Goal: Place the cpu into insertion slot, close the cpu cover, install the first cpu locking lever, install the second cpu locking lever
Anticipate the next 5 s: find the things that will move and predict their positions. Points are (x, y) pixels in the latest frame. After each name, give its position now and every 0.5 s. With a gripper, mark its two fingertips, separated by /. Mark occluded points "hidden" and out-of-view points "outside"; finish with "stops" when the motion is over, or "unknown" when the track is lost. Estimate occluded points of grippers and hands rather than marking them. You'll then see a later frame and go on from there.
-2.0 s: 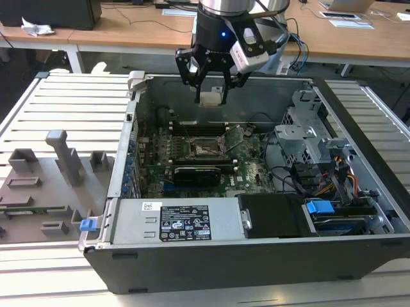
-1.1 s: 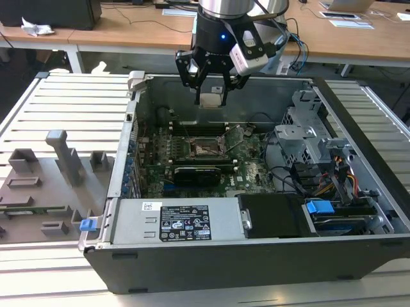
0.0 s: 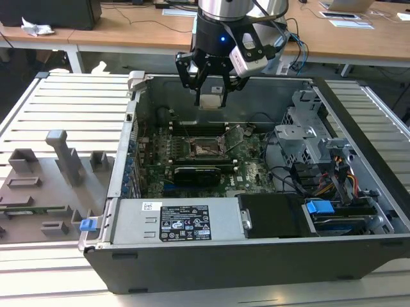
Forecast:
silver CPU chip: (210, 102) (210, 104) (210, 106) (211, 107) (211, 109) (213, 110) (216, 111) (217, 111) (218, 112) stops
gripper: (220, 105)/(198, 104) (220, 106)/(198, 105) (220, 107)/(198, 106) (220, 110)/(198, 109) (220, 112)/(199, 111) (223, 113)/(201, 112) (225, 114)/(204, 113) (227, 114)/(206, 114) stops

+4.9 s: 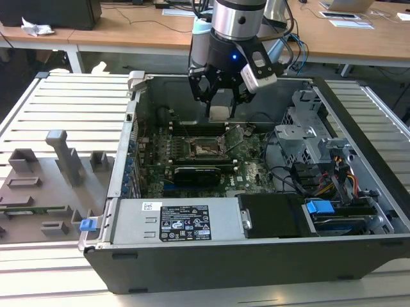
gripper: (229, 116)/(208, 115) (230, 117)/(209, 116) (230, 118)/(210, 117) (231, 119)/(210, 119) (231, 120)/(210, 119) (231, 120)/(211, 119) (232, 121)/(211, 119) (232, 122)/(212, 118) stops

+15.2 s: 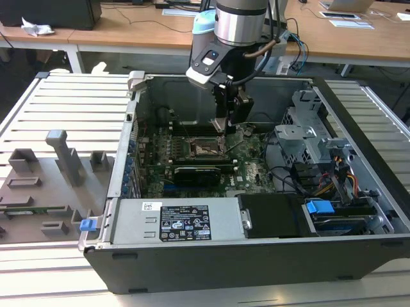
silver CPU chip: (223, 124) (223, 124) (223, 125) (223, 125) (223, 124) (222, 122) (219, 122) (215, 122) (212, 121) (209, 120) (206, 119)
gripper: (228, 133)/(220, 120) (228, 133)/(221, 120) (226, 133)/(221, 120) (225, 133)/(222, 120) (224, 134)/(222, 120) (224, 131)/(222, 118) (224, 131)/(221, 118) (221, 131)/(217, 118) (210, 131)/(207, 118) (207, 132)/(205, 118) (207, 129)/(204, 115)

